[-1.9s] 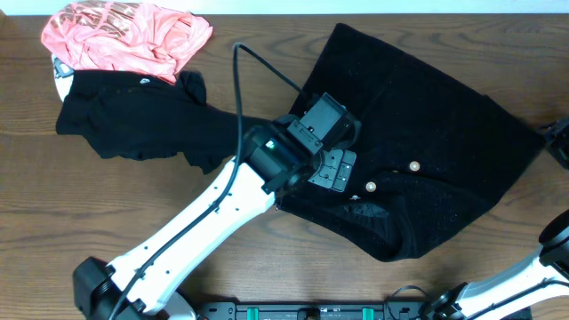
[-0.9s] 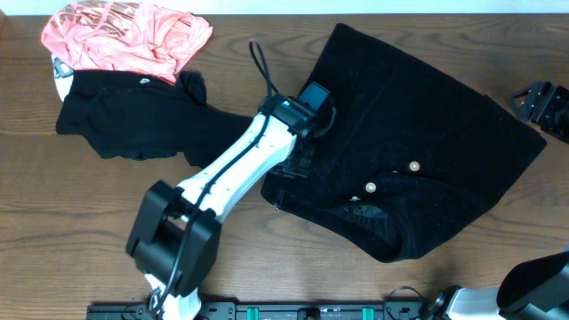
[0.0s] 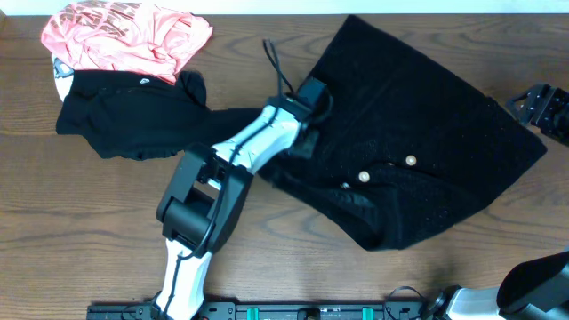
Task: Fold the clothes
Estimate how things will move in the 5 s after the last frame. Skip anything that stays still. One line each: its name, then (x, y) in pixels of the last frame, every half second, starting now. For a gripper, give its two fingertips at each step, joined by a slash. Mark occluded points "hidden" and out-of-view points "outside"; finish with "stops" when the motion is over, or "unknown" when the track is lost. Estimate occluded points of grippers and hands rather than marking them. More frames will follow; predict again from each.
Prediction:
black buttoned skirt: (404, 136) (384, 120) (381, 121) (380, 122) (380, 122) (380, 122) (380, 122) (380, 122) (380, 122) (380, 122) (373, 118)
black long-sleeved top: (149, 116) (142, 112) (142, 112) (144, 110) (141, 110) (129, 114) (120, 116) stops
pink printed shirt: (126, 38) (126, 38) (126, 38) (126, 38) (124, 37) (117, 39) (114, 42) stops
white patterned cloth: (63, 76) (63, 76) (63, 76) (63, 76) (59, 74) (49, 69) (44, 66) stops
robot's left gripper: (290, 142)/(291, 143) (269, 67)/(270, 67) (253, 83)/(254, 84) (215, 95)/(223, 95) (179, 108)/(192, 106) (136, 123)/(152, 118) (150, 118)/(167, 113) (192, 106)/(222, 100) (233, 112)/(262, 105) (245, 111)/(270, 101) (259, 72)/(260, 72)
robot's right gripper: (510, 102)/(539, 117) (507, 107)/(536, 122) (508, 103)/(538, 118) (504, 103)/(535, 118) (497, 104)/(528, 118) (497, 104)/(528, 118) (483, 108)/(511, 123) (409, 111)/(447, 111) (364, 118)/(410, 112) (355, 122)/(402, 114) (355, 119)/(401, 111)

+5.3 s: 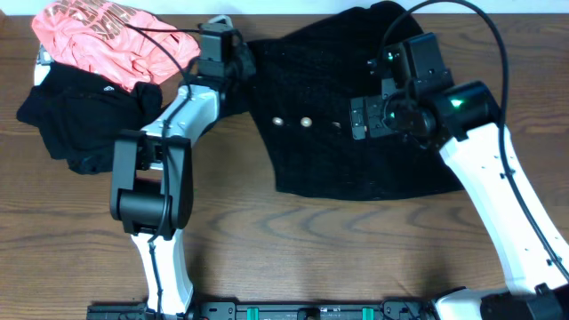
black buttoned skirt: (361, 111) (356, 113) (356, 113) (356, 113) (356, 113) (356, 114) (356, 118) (356, 123) (354, 131) (352, 143) (354, 157)
robot's left gripper: (240, 52)/(242, 52) (219, 107)/(251, 94) (239, 143)/(277, 137) (244, 168)/(283, 164) (266, 177)/(305, 178) (272, 180)/(311, 183) (276, 185)/(307, 187) (278, 199)/(279, 199) (267, 182)/(268, 183) (249, 182)/(250, 182) (236, 188)/(238, 188)
robot's right gripper: (351, 117)/(396, 109) (381, 109)/(429, 110) (442, 131)/(489, 146) (447, 145)/(488, 158) (445, 155)/(484, 166) (442, 157)/(479, 166) (453, 178)/(461, 180) (455, 176)/(459, 178) (473, 174)/(474, 174) (475, 184)/(475, 184) (475, 197)/(475, 197)

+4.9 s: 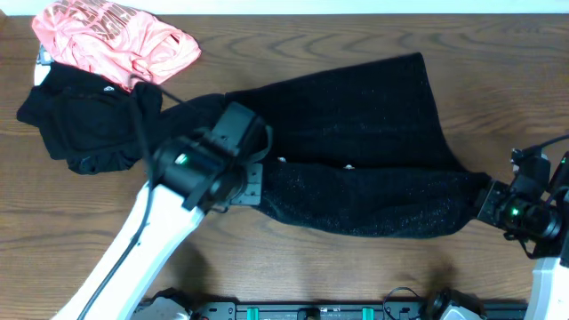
black buttoned skirt: (354, 154) (354, 171) (348, 161) (333, 147) (320, 142) stops
robot's left gripper: (240, 187)/(241, 187) (225, 193)/(226, 193) (228, 168)/(229, 169) (212, 129)/(213, 128) (203, 124)/(204, 124) (208, 120)/(209, 120) (169, 124)/(208, 112) (156, 118)/(200, 107) (174, 133)/(219, 129) (185, 136)/(228, 132) (198, 165)/(235, 152)
robot's right gripper: (476, 195)/(476, 195) (479, 192)/(479, 192) (469, 154)/(469, 154) (439, 117)/(439, 117) (418, 101)/(418, 101) (406, 95)/(406, 95) (396, 88)/(433, 84) (420, 86)/(459, 87) (405, 111)/(437, 114) (401, 120)/(431, 121) (384, 132)/(419, 125)

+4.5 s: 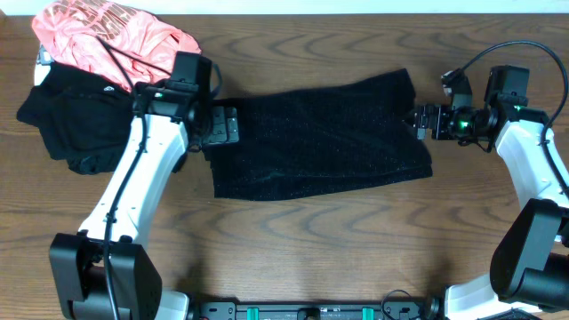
black buttoned skirt: (317, 140) (316, 140) (315, 140) (315, 140) (315, 140) (321, 140) (317, 141) (309, 143) (305, 146) (291, 147) (288, 148)
robot's left gripper: (185, 136)/(228, 132) (198, 165)/(235, 152) (190, 175)/(223, 158) (196, 173)/(227, 158) (214, 166)/(240, 151) (241, 163)/(247, 160) (239, 153)/(242, 152) (229, 160)/(232, 159) (224, 167)/(227, 165) (208, 167)/(211, 166) (205, 167)/(208, 166)
robot's right gripper: (401, 120)/(431, 121) (384, 132)/(419, 125) (365, 115)/(403, 100) (351, 118)/(388, 99) (355, 112)/(395, 92) (358, 109)/(399, 88) (359, 119)/(400, 101) (366, 118)/(370, 117) (379, 125)/(379, 125) (380, 127)/(380, 127) (370, 143)/(370, 143)

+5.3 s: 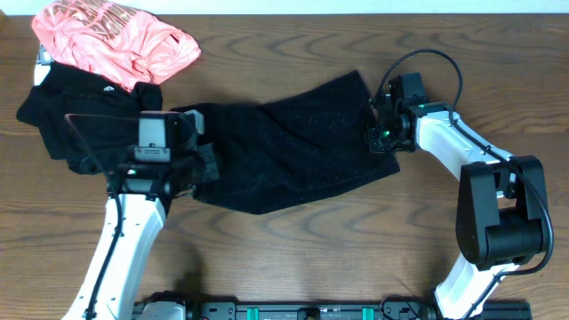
black buttoned skirt: (289, 148) (311, 145) (321, 144) (320, 146) (317, 159) (313, 165) (319, 168) (337, 171) (334, 168) (297, 158) (291, 155)
robot's left gripper: (216, 159)/(220, 158) (260, 150)/(264, 151) (288, 155)/(292, 155) (285, 156)/(289, 156) (273, 155)/(276, 155) (271, 155)/(275, 155) (279, 157)/(283, 158) (309, 159)/(313, 161) (269, 160)/(273, 161) (218, 134)/(222, 135) (231, 136)/(236, 137)
robot's right gripper: (369, 145)/(369, 145) (365, 146)/(365, 146) (364, 146)/(364, 146) (361, 152)/(361, 152) (363, 186)/(363, 186) (355, 191)/(355, 191) (377, 159)/(379, 160) (390, 159)/(392, 160) (388, 169)/(388, 170) (387, 170)/(388, 170) (381, 162)/(382, 162)

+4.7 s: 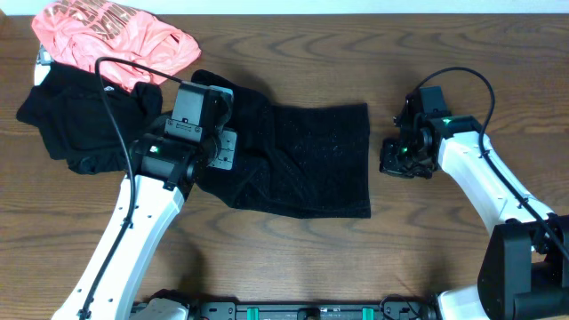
black buttoned skirt: (280, 154) (298, 157) (316, 159) (331, 162) (335, 164) (334, 164) (334, 164) (337, 164) (341, 163) (344, 163) (357, 164)
robot's left gripper: (214, 137)/(218, 138) (253, 135)/(257, 137) (300, 155)/(303, 157) (324, 143)/(356, 171) (310, 134)/(347, 161) (287, 132)/(325, 155) (280, 129)/(318, 150) (279, 130)/(317, 152) stops
robot's right gripper: (385, 168)/(386, 168) (381, 162)/(381, 162) (380, 162)/(381, 162) (381, 162)/(381, 162) (385, 160)/(385, 160) (375, 158)/(385, 159) (368, 165)/(384, 164) (353, 162)/(371, 160) (361, 161)/(362, 161) (381, 158)/(382, 158) (383, 166)/(423, 170)

